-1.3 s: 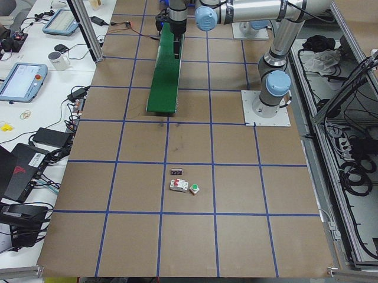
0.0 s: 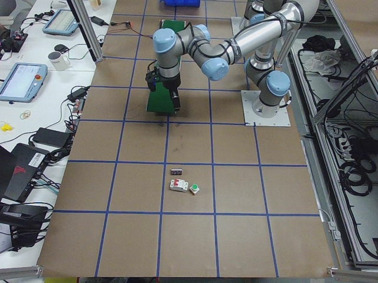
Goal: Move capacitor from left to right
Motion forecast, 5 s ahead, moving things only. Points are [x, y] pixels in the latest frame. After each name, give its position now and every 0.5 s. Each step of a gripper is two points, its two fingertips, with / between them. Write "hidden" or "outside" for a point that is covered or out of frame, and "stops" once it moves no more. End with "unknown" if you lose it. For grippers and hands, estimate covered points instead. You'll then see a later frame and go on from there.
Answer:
dark brown cylindrical capacitor: [177, 172] [177, 172] [177, 172] [177, 172] [177, 172] [177, 172] [177, 172] [177, 171] [172, 153] [165, 125] [158, 97]
robot's left gripper: [177, 109]/[174, 96] [182, 135]/[177, 122] [180, 162]/[175, 148] [182, 171]/[177, 159] [182, 171]/[179, 162] [182, 173]/[179, 164] [181, 174]/[178, 165] [180, 172]/[178, 168] [179, 156]/[177, 151] [162, 115]/[162, 110] [160, 99]/[161, 94]

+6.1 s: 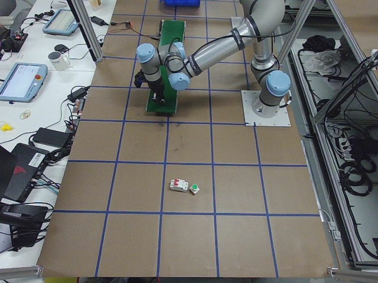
dark brown cylindrical capacitor: [159, 101] [162, 92] [163, 86] [164, 81] [164, 75] [165, 70] [166, 65] [167, 61] [168, 56] [168, 49] [169, 44]
robot's left gripper: [162, 104]/[163, 99] [159, 91]/[161, 82] [160, 69]/[161, 57] [163, 53]/[166, 43] [169, 46]/[171, 34] [173, 48]/[175, 37] [174, 50]/[175, 39] stops
robot's right gripper: outside outside [174, 11]/[175, 4] [168, 25]/[169, 18] [168, 26]/[169, 19] [169, 29]/[170, 26] stops

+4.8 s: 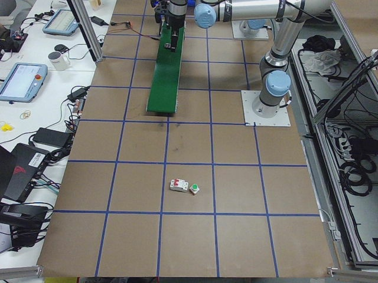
dark brown cylindrical capacitor: [169, 46] [169, 42] [170, 38] [170, 34] hidden hidden hidden hidden hidden hidden hidden
robot's right gripper: [170, 29]/[171, 26] [170, 30]/[171, 26] [170, 30]/[171, 26] [170, 30]/[171, 27] [171, 29]/[172, 25] [172, 27]/[172, 25] [162, 9]/[162, 6] outside outside outside outside

